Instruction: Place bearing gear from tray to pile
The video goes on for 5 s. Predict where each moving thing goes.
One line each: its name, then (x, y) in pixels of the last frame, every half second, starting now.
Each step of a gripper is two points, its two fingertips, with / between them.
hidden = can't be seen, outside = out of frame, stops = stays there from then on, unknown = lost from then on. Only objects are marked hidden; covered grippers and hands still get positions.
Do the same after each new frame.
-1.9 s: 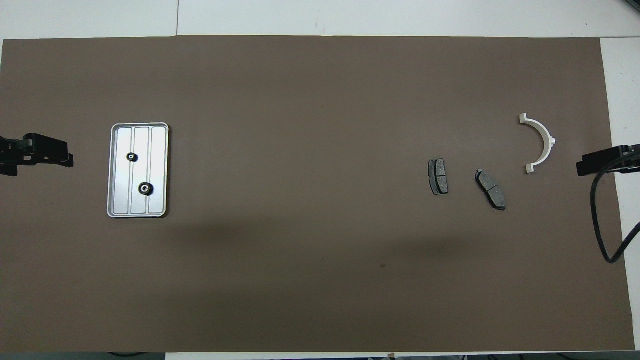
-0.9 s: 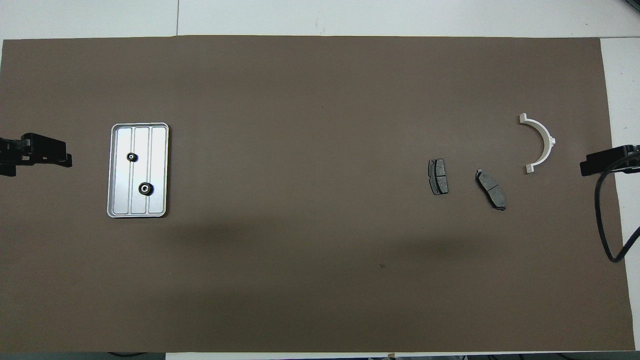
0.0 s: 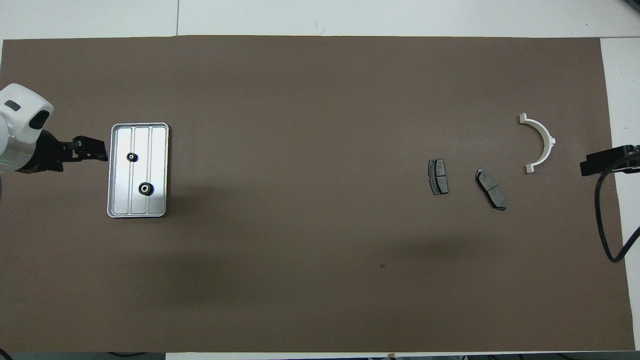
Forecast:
larger black bearing gear: (146, 188) (146, 188) (146, 188) (146, 188) (146, 188) (146, 188) (146, 188) (148, 187) (172, 161) (226, 164) hidden
robot's left gripper: (101, 155)/(58, 165) (134, 157)/(100, 166) (150, 172)/(118, 180) (153, 180)/(125, 187) (157, 183)/(128, 190) (158, 184)/(130, 191) (156, 185)/(135, 190) (152, 183)/(139, 186) (177, 156)/(164, 161) (257, 165)/(244, 171) (334, 175)/(323, 183)
robot's right gripper: outside/(587, 168) outside/(586, 168) (636, 166)/(580, 169) (630, 166)/(576, 169) (631, 166)/(577, 169) (636, 167)/(583, 170) (638, 167)/(585, 170) outside/(592, 171) outside/(594, 167) outside/(602, 167) outside/(601, 166)

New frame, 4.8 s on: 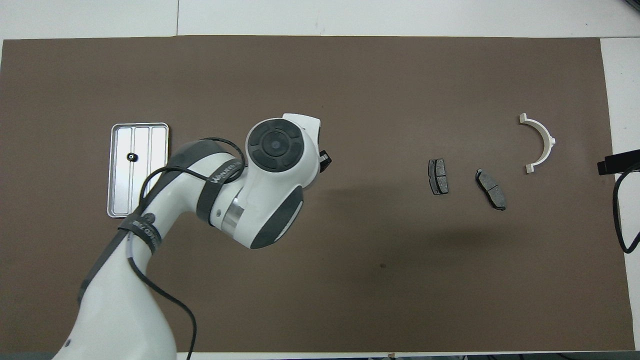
robot's left gripper: (313, 175)/(301, 183) (349, 180)/(339, 188) (352, 179)/(343, 187) (351, 180)/(342, 188) (351, 181)/(341, 189) (355, 168)/(330, 191) (318, 139)/(291, 164) (227, 98)/(194, 120) (185, 93)/(149, 109) (170, 96)/(134, 109) (150, 119)/(113, 124)
robot's right gripper: outside/(604, 168) outside/(599, 164) (635, 152)/(584, 157) (626, 147)/(576, 153) (616, 141)/(568, 147) (603, 121)/(557, 128) (555, 115)/(512, 120) (446, 125)/(406, 126) (383, 151)/(343, 151) (364, 165)/(328, 166) (363, 174)/(328, 175)

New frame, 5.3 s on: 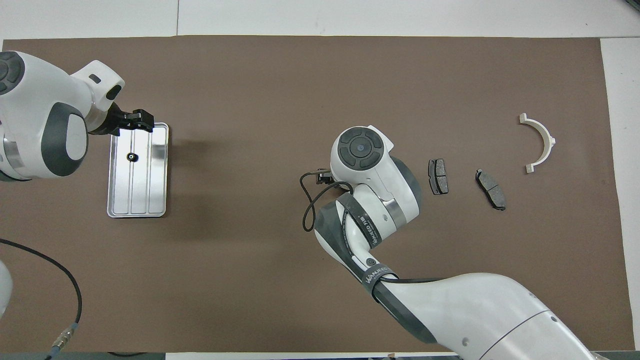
smaller black bearing gear: (132, 157) (132, 157) (132, 157) (132, 157) (132, 157) (132, 157) (132, 157) (133, 156) (186, 155) hidden hidden
robot's left gripper: (148, 126)/(116, 130) (131, 145)/(101, 149) (133, 150)/(107, 154) (137, 154)/(112, 158) (140, 157)/(118, 160) (140, 154)/(118, 157) (138, 154)/(121, 156) (134, 153)/(126, 155) (186, 148)/(177, 151) (264, 170)/(256, 175) (325, 170)/(317, 176)
robot's right gripper: (365, 178)/(331, 179) (363, 180)/(329, 181) (362, 180)/(328, 181) (356, 183)/(335, 183) (353, 176)/(340, 176) (449, 115)/(435, 117) (525, 115)/(512, 118) (511, 126)/(498, 129) (504, 133)/(492, 137) stops

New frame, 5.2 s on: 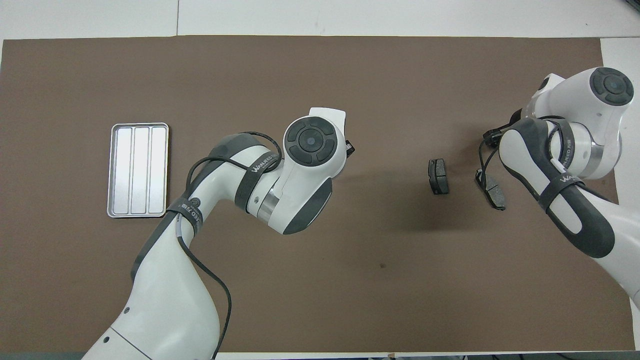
robot's left gripper: (331, 164)/(324, 170) (338, 166)/(331, 171) (335, 166)/(328, 171) (333, 167)/(326, 173) (338, 160)/(312, 180) (268, 111)/(240, 142) (130, 114)/(87, 142) (67, 163)/(14, 187) (62, 177)/(8, 197) (64, 167)/(12, 185) (64, 161)/(11, 176)
robot's right gripper: (505, 135)/(488, 140) (517, 126)/(484, 136) (527, 120)/(492, 130) (531, 117)/(495, 126) (532, 119)/(495, 124) (532, 122)/(495, 126) (473, 129)/(436, 130) (385, 157)/(347, 159) (354, 174)/(318, 178) (351, 172)/(319, 175) (348, 169)/(316, 172)

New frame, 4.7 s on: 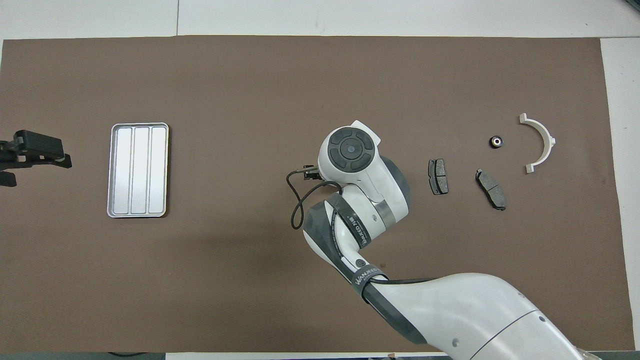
robot's left gripper: (64, 161)/(11, 179) (64, 162)/(10, 175) (65, 164)/(10, 173) (72, 164)/(17, 172) (78, 164)/(24, 171) stops
robot's right gripper: (349, 171)/(317, 174) (347, 169)/(316, 171) (341, 169)/(320, 171) (336, 168)/(327, 169) (399, 123)/(390, 125) (486, 111)/(477, 114) (475, 127)/(466, 130) (476, 143)/(467, 145) (473, 145)/(465, 147) (472, 145)/(460, 148) (490, 120)/(452, 127)

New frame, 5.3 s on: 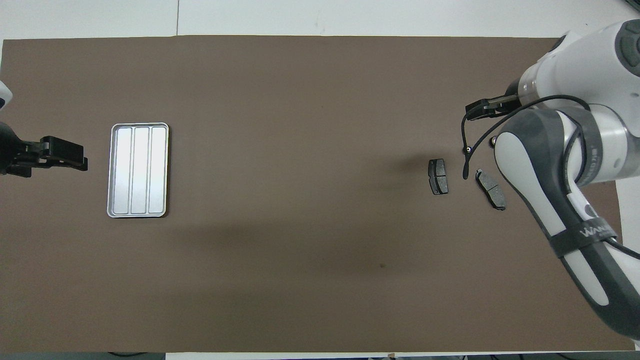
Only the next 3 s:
robot's right gripper: (517, 107)/(475, 114) (579, 124)/(526, 130) (606, 143)/(550, 148) (610, 151)/(553, 156) (620, 152)/(563, 156) (613, 155)/(557, 159) (606, 157)/(551, 159)

